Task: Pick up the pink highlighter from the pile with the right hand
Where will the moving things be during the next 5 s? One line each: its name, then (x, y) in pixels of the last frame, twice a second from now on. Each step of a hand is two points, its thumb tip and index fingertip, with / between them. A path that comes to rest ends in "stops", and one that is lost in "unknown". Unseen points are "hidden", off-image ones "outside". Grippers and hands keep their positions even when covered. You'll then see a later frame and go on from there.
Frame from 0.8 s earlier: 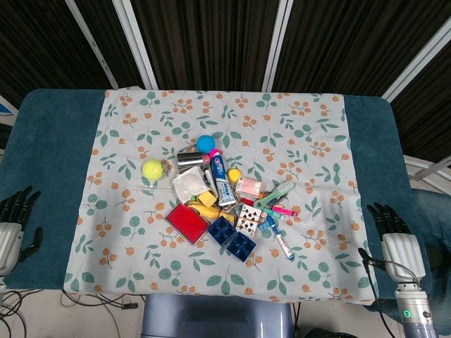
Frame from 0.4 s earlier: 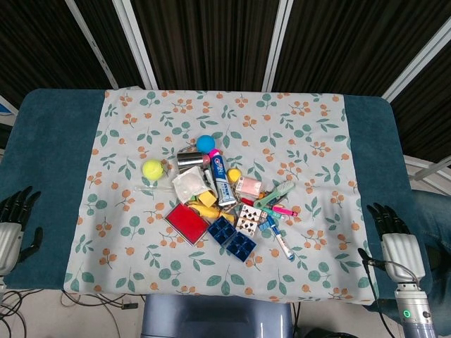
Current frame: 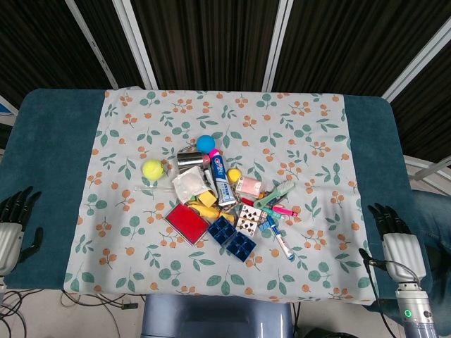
right robot hand: (361, 249)/(369, 206) (358, 252)/(365, 209) (345, 239)/(349, 201) (309, 211)/(309, 187) (298, 216)/(298, 196) (291, 217)/(291, 200) (289, 213)/(288, 201) (289, 211)/(288, 204) (290, 214)/(288, 206) (289, 216)/(289, 209) (288, 216)/(290, 209)

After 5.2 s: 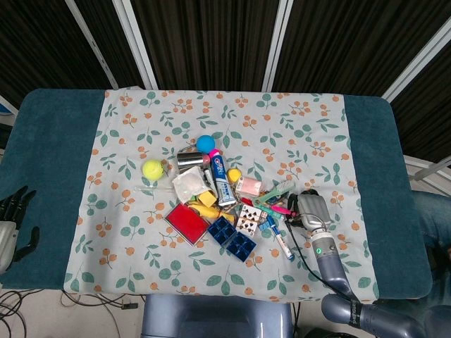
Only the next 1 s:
pink highlighter: (283, 211) (288, 201) (305, 189)
right robot hand: (288, 215)/(290, 209) (292, 205)/(295, 199) (309, 195)/(313, 189)

